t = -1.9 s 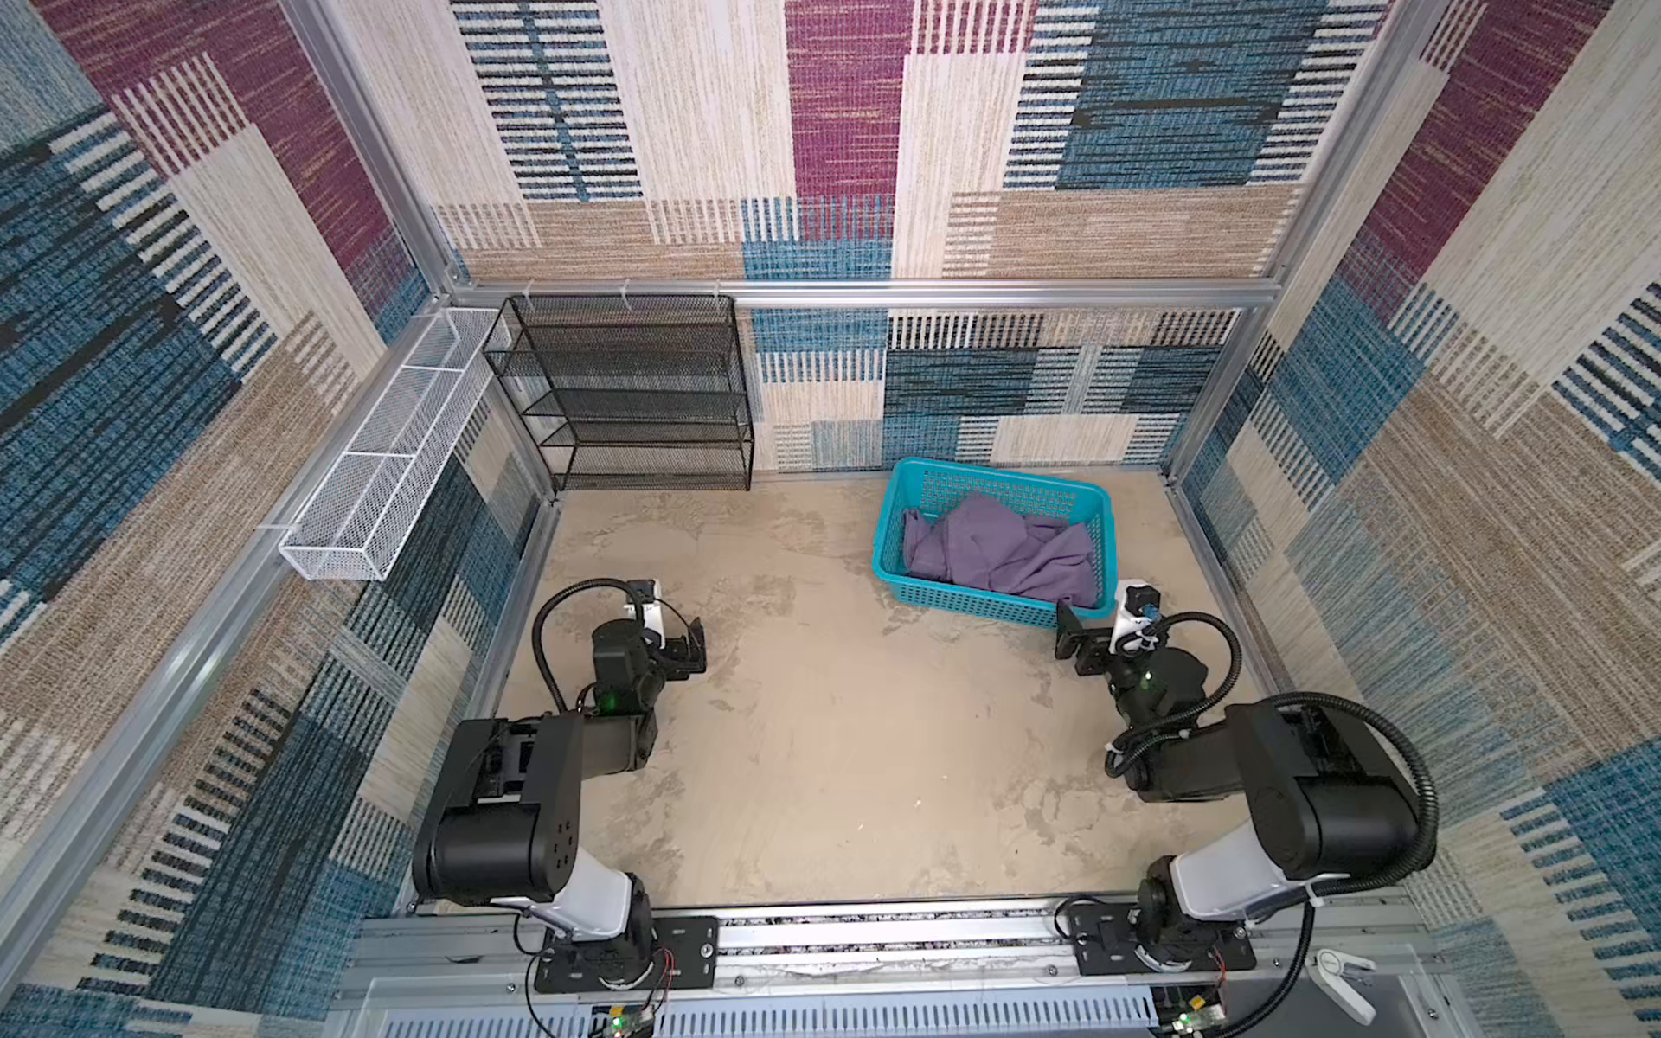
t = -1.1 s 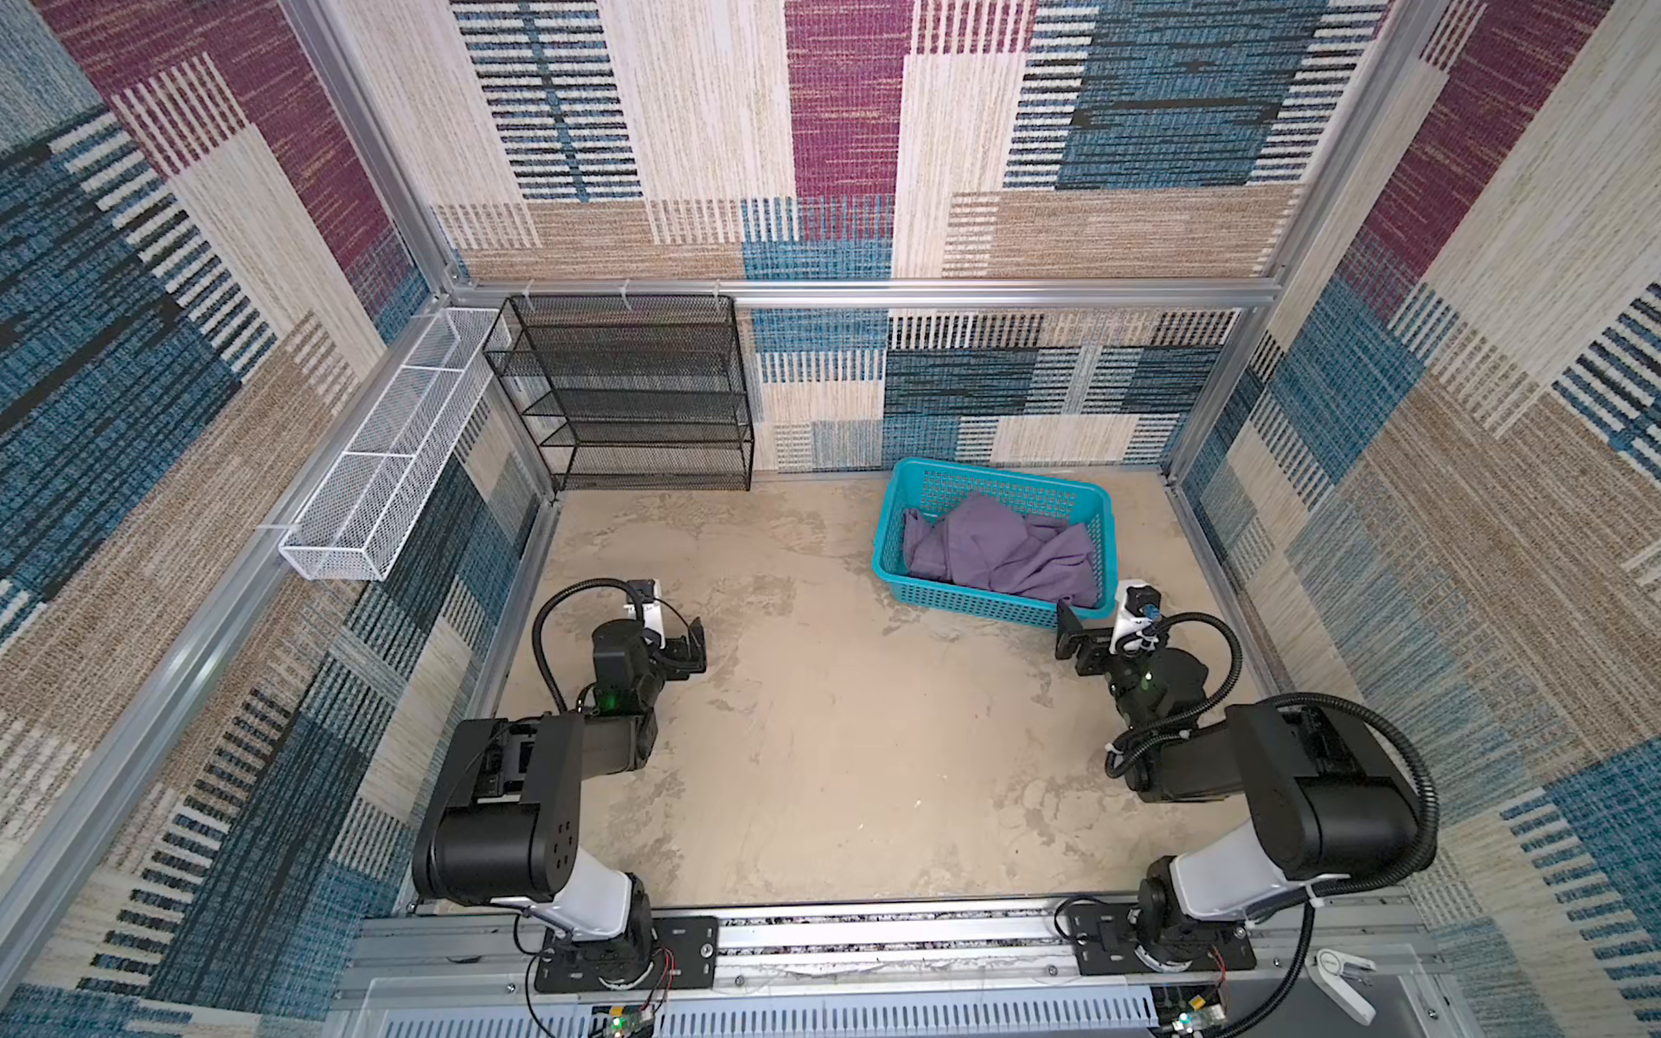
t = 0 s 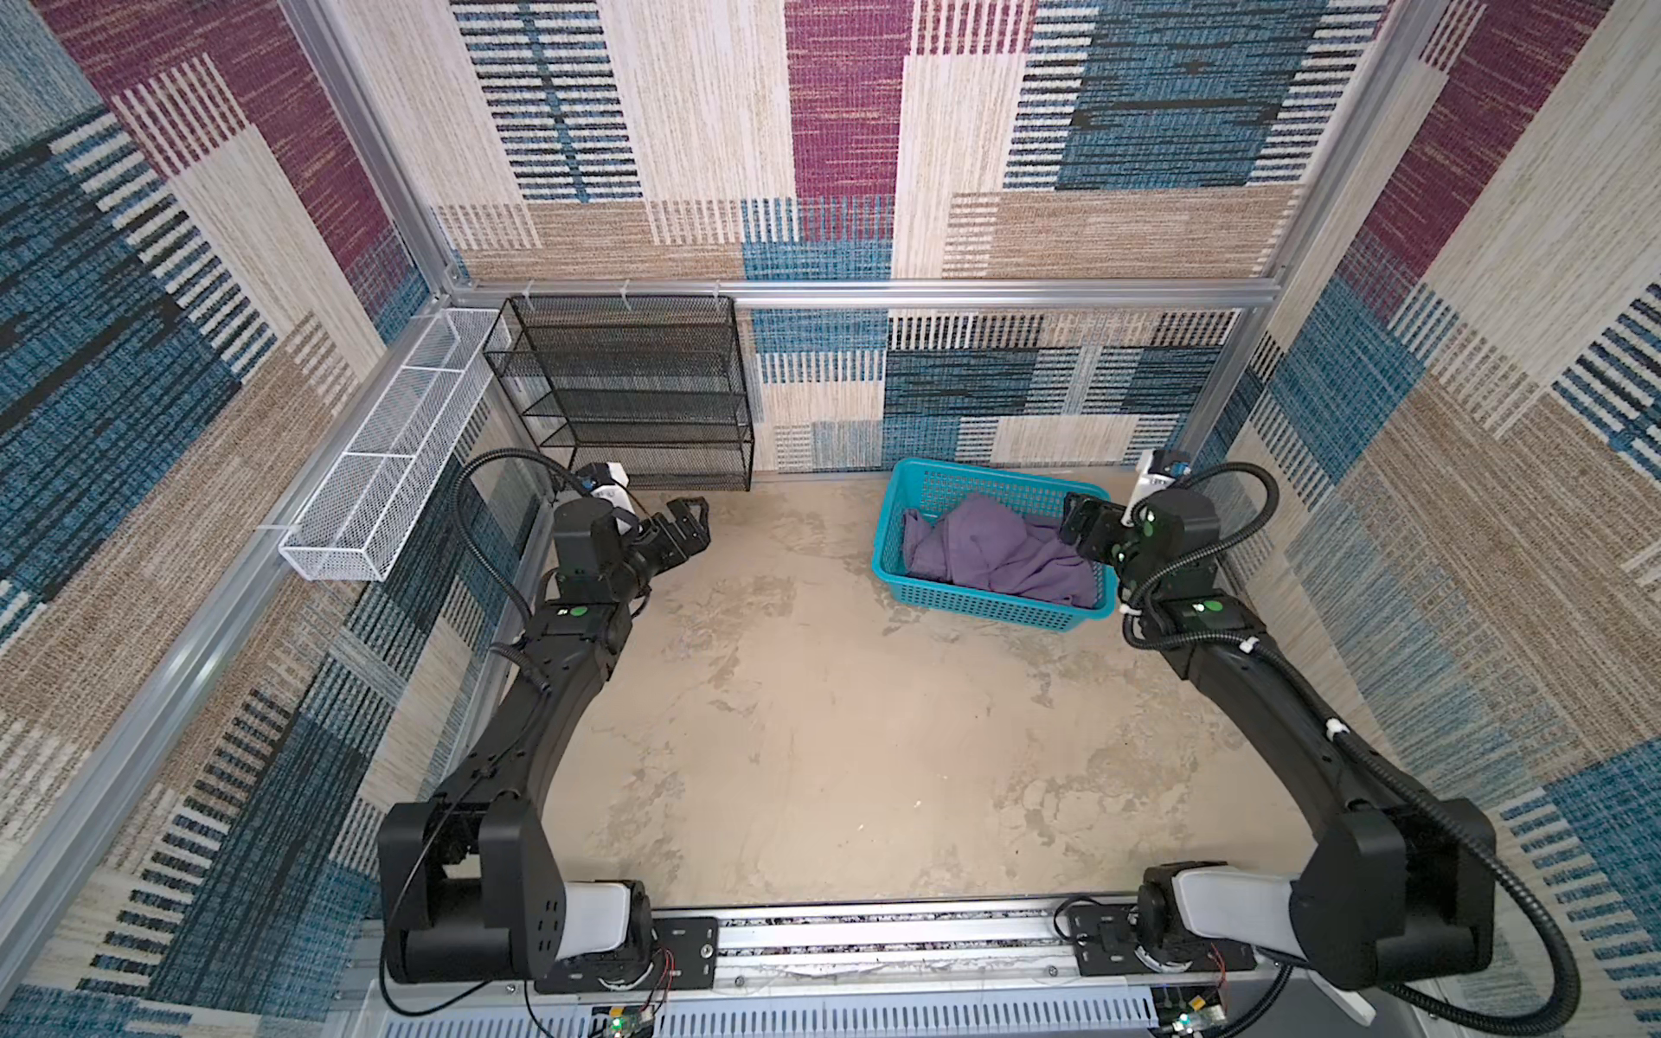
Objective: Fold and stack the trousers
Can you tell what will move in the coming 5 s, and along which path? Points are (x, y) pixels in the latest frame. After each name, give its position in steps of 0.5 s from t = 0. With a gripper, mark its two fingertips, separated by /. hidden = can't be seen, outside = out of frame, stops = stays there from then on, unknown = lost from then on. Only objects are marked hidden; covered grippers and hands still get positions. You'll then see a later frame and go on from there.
purple trousers: (999, 550) (999, 550) (998, 539) (991, 486) (1004, 443) (984, 474) (932, 549) (893, 618) (895, 628) (843, 594) (802, 540)
robot's left gripper: (654, 527)/(705, 502) (636, 568)/(675, 528) (642, 560)/(671, 532) (738, 570)/(765, 552) (809, 561)/(846, 545) (799, 508)/(847, 489) (711, 509)/(766, 482) (725, 566)/(762, 529) (770, 581)/(772, 577) (745, 527)/(749, 523) (719, 445)/(723, 441)
robot's right gripper: (1070, 496)/(1129, 513) (996, 513)/(1045, 523) (975, 533)/(1001, 543) (971, 472)/(974, 473) (1076, 273)/(1080, 273) (1078, 295)/(1081, 294) (912, 464)/(914, 463) (788, 573)/(790, 571) (758, 608)/(762, 604) (844, 563)/(883, 547) (932, 580)/(975, 582)

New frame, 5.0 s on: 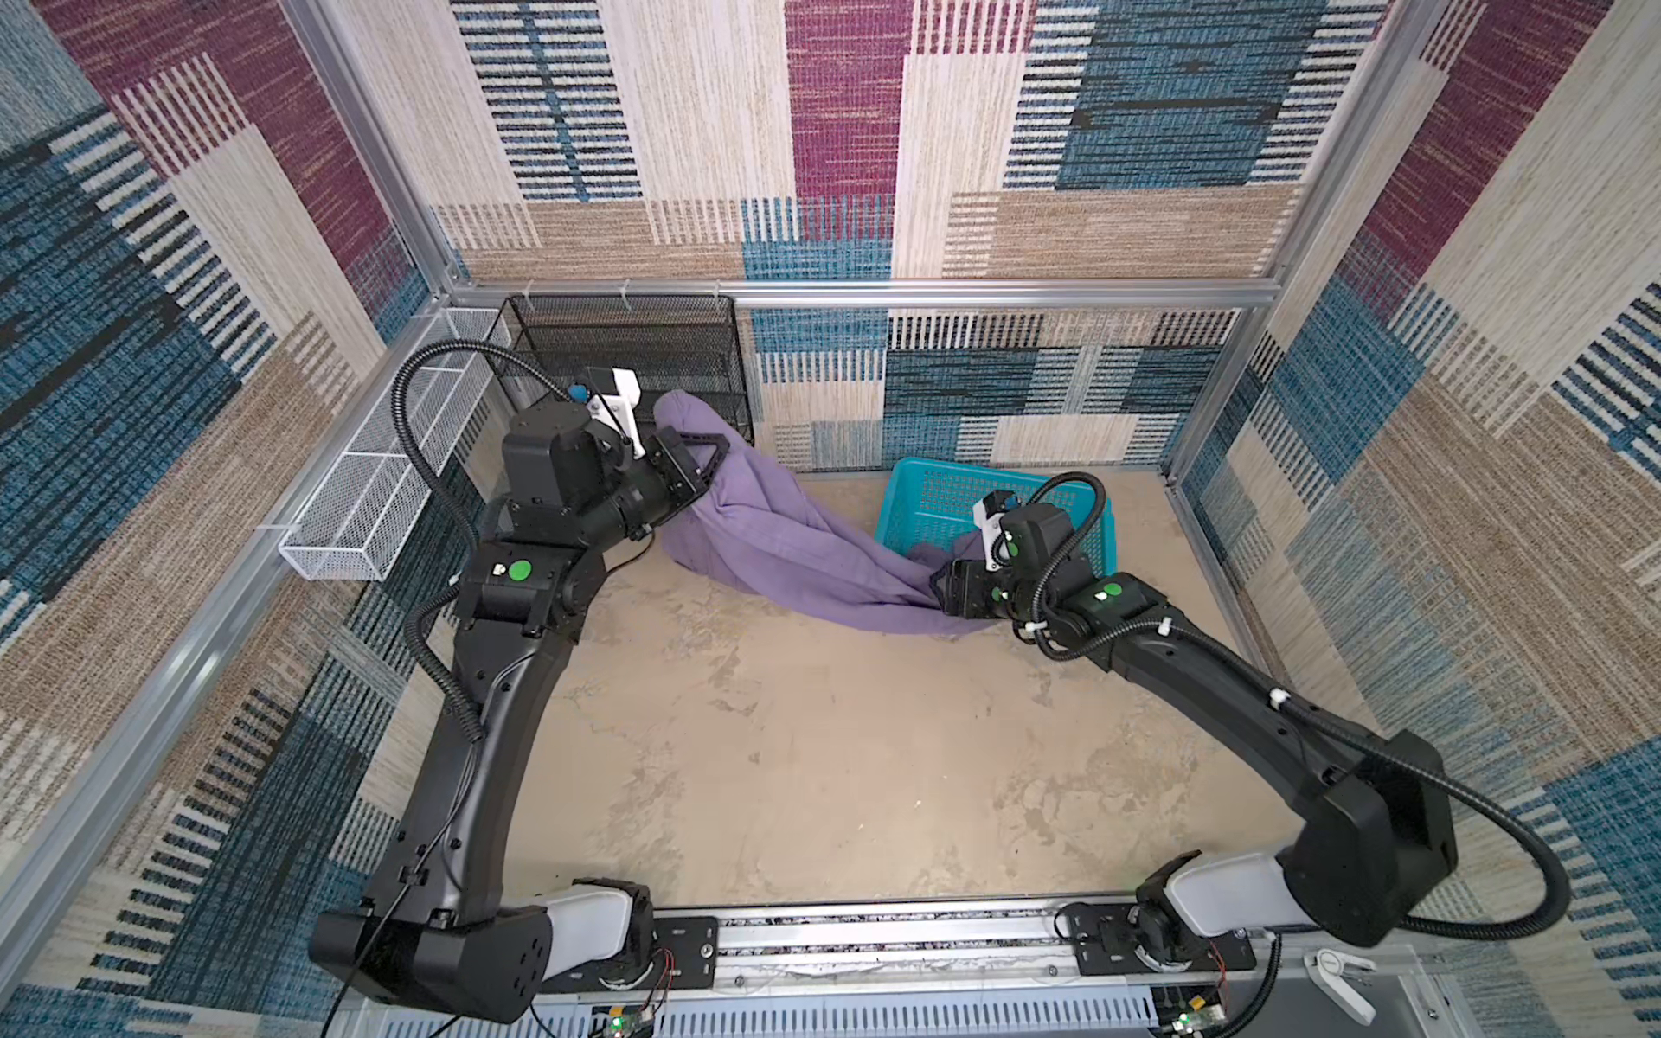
purple trousers: (802, 540) (798, 534) (796, 538) (796, 550) (803, 547) (803, 501) (783, 512) (819, 602) (854, 642) stops
robot's left gripper: (719, 445)/(723, 441) (720, 433)/(725, 430) (720, 437)/(725, 434) (710, 463)/(715, 460) (690, 472)/(696, 469) (639, 415)/(645, 411) (609, 423)/(615, 419) (632, 544)/(637, 540) (650, 637)/(656, 633) (593, 681)/(633, 641) (662, 646)/(694, 623)
robot's right gripper: (932, 580)/(975, 582) (878, 552)/(908, 562) (901, 547)/(930, 554) (910, 592)/(944, 606) (912, 555)/(917, 558) (960, 380)/(961, 380) (1004, 432)/(1005, 432) (973, 675)/(974, 675) (973, 759)/(975, 759) (977, 680)/(1021, 691) (1065, 536)/(1106, 559)

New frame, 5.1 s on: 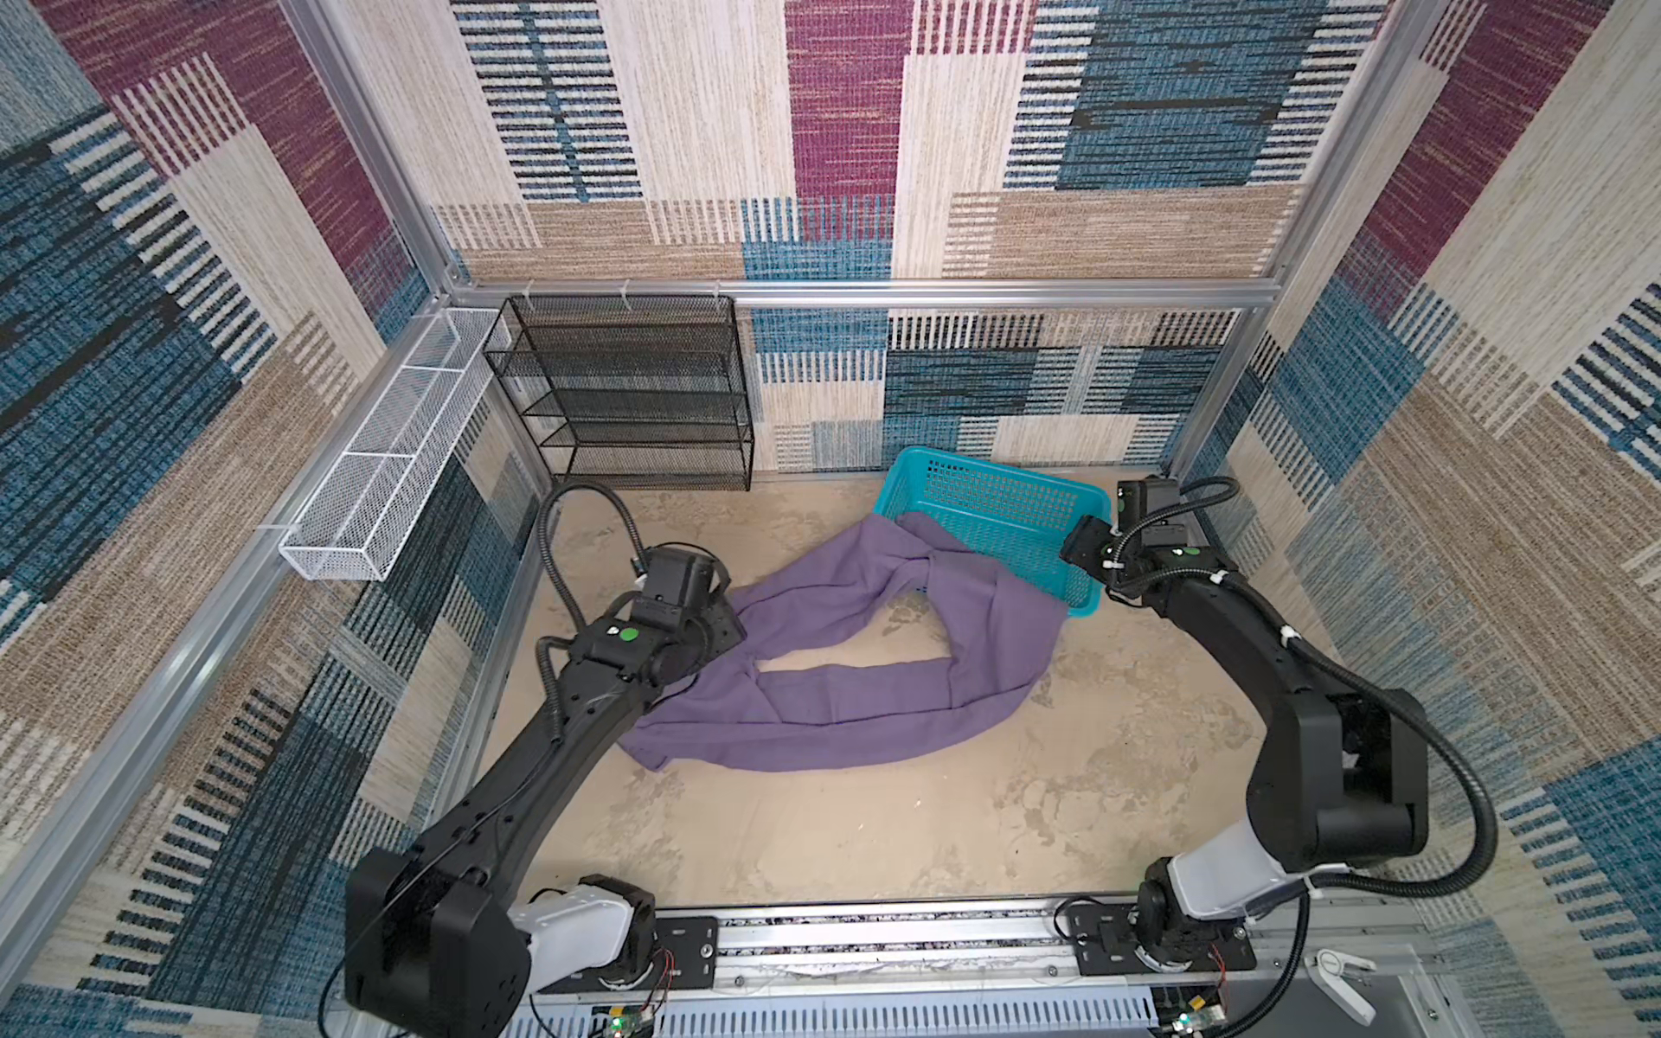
purple trousers: (849, 654) (849, 654) (852, 639) (832, 643) (804, 659) stops
teal plastic basket: (989, 532) (989, 532) (1006, 508) (1036, 500) (1085, 508) (1119, 515) (1132, 520) (1142, 525) stops
robot's left gripper: (694, 642)/(732, 618) (766, 652)/(808, 634) (760, 678)/(789, 666) (719, 701)/(749, 686) (686, 716)/(717, 701) (687, 703)/(713, 691) (682, 690)/(700, 681) (674, 662)/(702, 646) (812, 603)/(859, 593) (830, 632)/(849, 628) (798, 651)/(799, 651)
robot's right gripper: (1066, 540)/(1106, 563) (1073, 532)/(1104, 550) (1102, 512)/(1109, 516) (1140, 506)/(1148, 510) (1191, 532)/(1199, 537) (1226, 554)/(1234, 560) (1247, 562)/(1255, 570) (1213, 559)/(1224, 571) (1179, 579)/(1182, 583) (1141, 530)/(1151, 537) (1039, 561)/(1049, 564)

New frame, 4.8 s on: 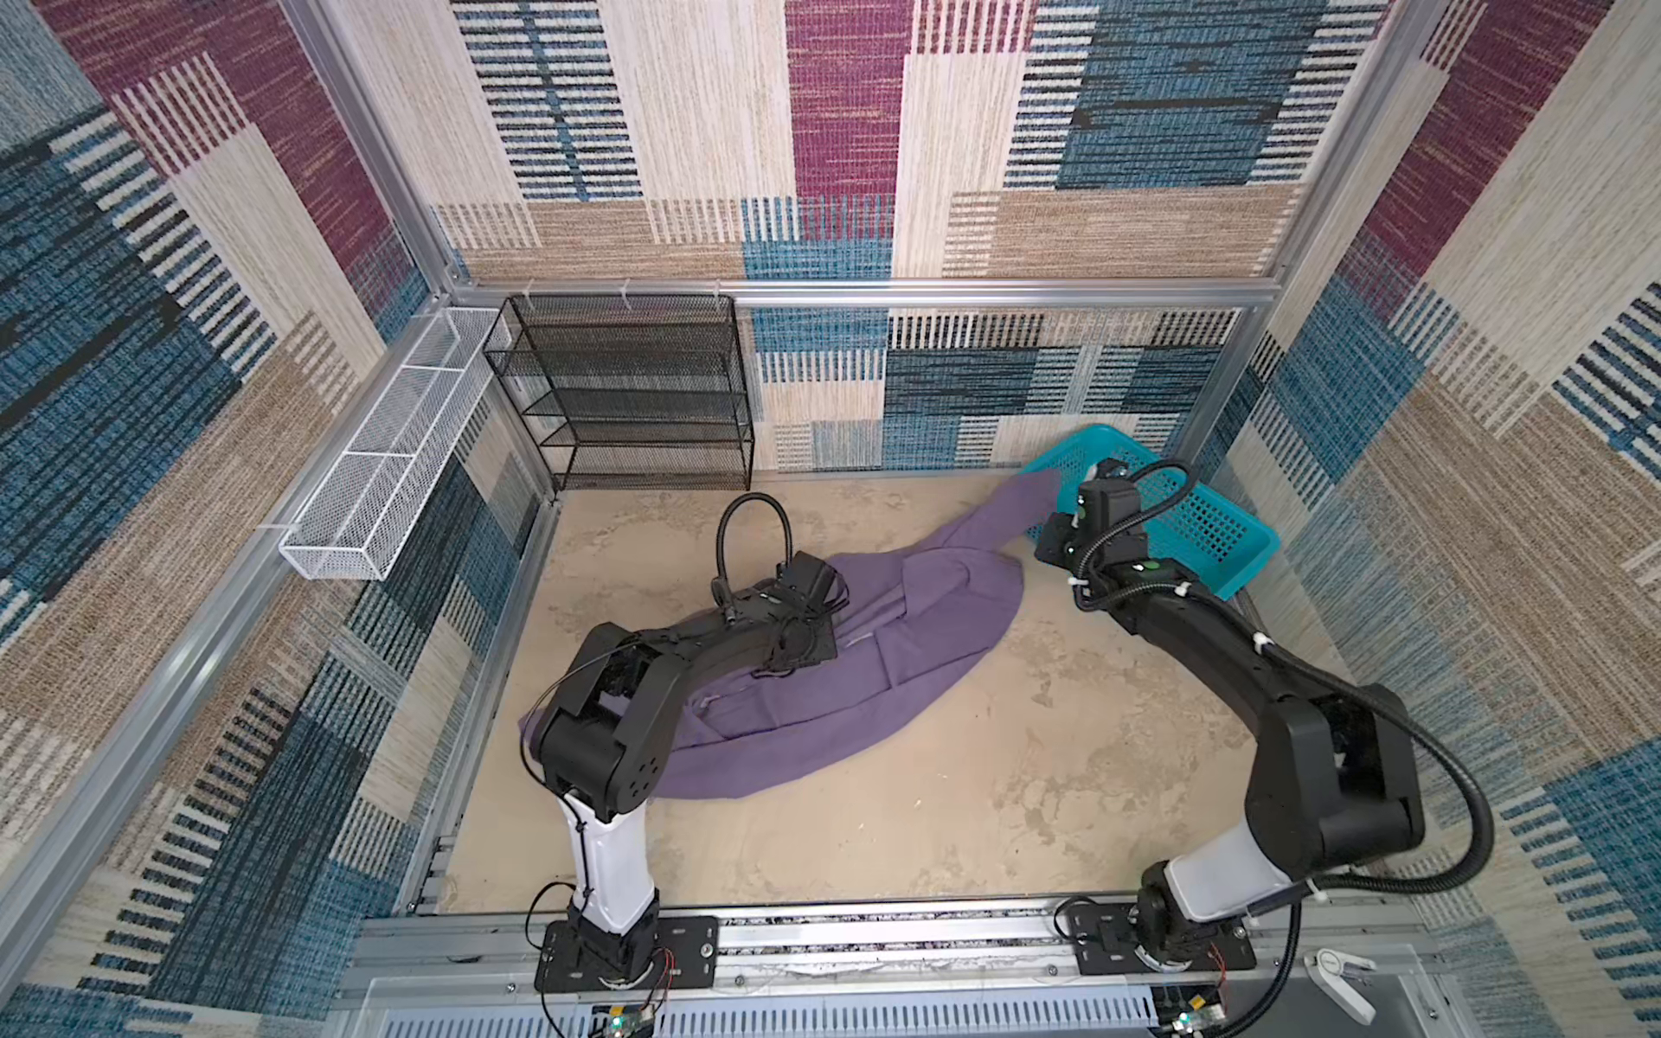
teal plastic basket: (1145, 527) (1143, 524) (1142, 522) (1117, 529) (1086, 544) (1072, 555) (1071, 552) (1077, 539) (1080, 524) stops
robot's left gripper: (811, 650)/(811, 650) (754, 688)/(755, 688) (736, 698)/(737, 698) (739, 697)/(744, 695) (742, 698)/(747, 696) (743, 696)/(748, 695) (749, 689)/(753, 687) stops
robot's right gripper: (1055, 527)/(1070, 532) (1047, 547)/(1063, 552) (1039, 459)/(1064, 467) (1015, 491)/(1037, 492) (975, 516)/(983, 514) (957, 516)/(979, 508) (986, 591)/(986, 591) (1090, 665)/(1091, 665) (1144, 605)/(1151, 608) (1174, 559)/(1199, 582) (1148, 562)/(1167, 581)

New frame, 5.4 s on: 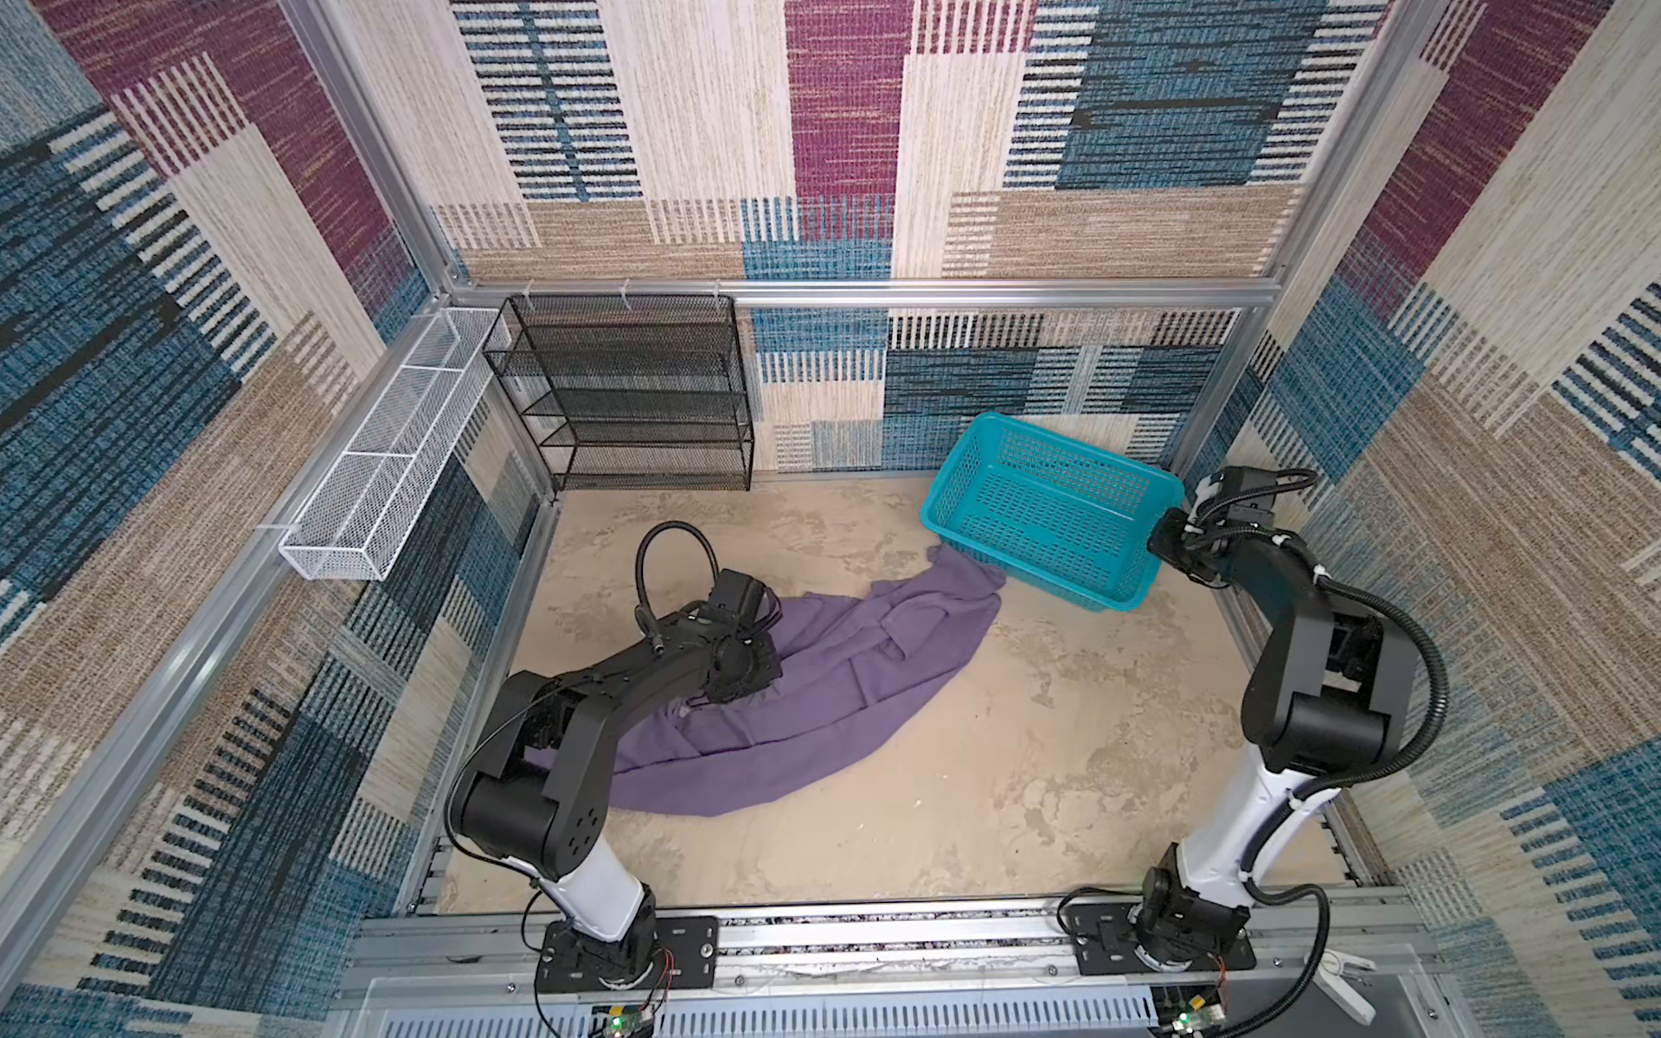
purple trousers: (789, 688) (789, 688) (789, 688) (789, 688) (789, 688) (789, 688) (789, 688) (789, 687) (786, 685) (851, 695) (872, 698)
teal plastic basket: (1054, 511) (1056, 508) (1058, 504) (1063, 500) (1074, 491) stops
robot's left gripper: (759, 678)/(763, 677) (759, 678)/(763, 676) (762, 676)/(767, 674) (763, 675)/(767, 673) (763, 675)/(768, 673) (768, 631)/(790, 622) (654, 664)/(722, 635) (593, 752)/(657, 707) (601, 753)/(660, 705) (614, 735)/(671, 687) (646, 704)/(670, 683)
robot's right gripper: (1152, 539)/(1161, 544) (1151, 512)/(1180, 525) (1127, 549)/(1141, 555) (1084, 583)/(1085, 584) (1115, 551)/(1116, 552) (1078, 576)/(1079, 577) (982, 626)/(1014, 627) (937, 648)/(969, 648) (963, 644)/(965, 644) (1122, 699)/(1124, 700) (1050, 625)/(1090, 643)

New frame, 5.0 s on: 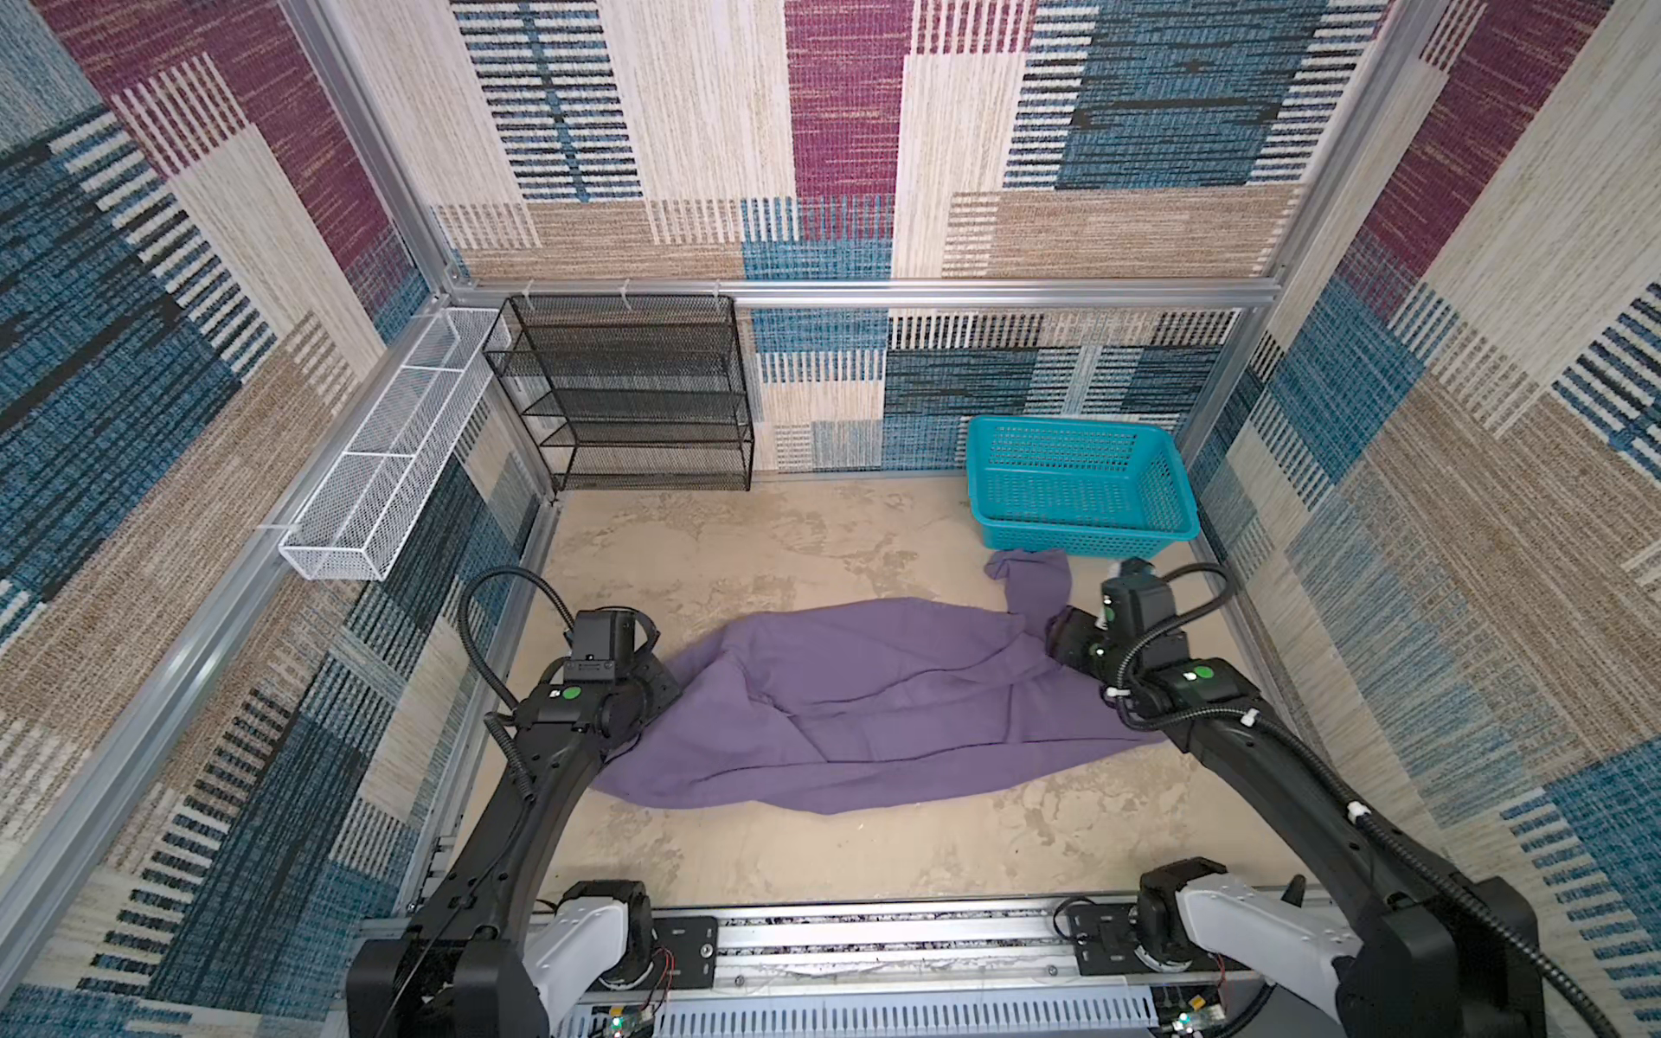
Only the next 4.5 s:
purple trousers: (872, 698) (883, 701) (896, 705) (907, 710) (915, 720) (920, 724) (921, 724) (922, 722) (924, 719) (911, 729)
robot's left gripper: (646, 704)/(670, 683) (782, 732)/(791, 729) (838, 718)/(847, 717) (623, 706)/(688, 666) (639, 720)/(689, 682) (647, 704)/(691, 663) (685, 743)/(712, 716) (707, 708)/(709, 705) (687, 660)/(689, 658) (676, 800)/(706, 770)
robot's right gripper: (1050, 625)/(1090, 643) (924, 623)/(964, 624) (838, 621)/(878, 616) (722, 662)/(757, 650) (774, 701)/(775, 701) (816, 741)/(818, 739) (814, 738)/(816, 736) (823, 738)/(826, 736) (798, 716)/(844, 684) (774, 711)/(812, 683)

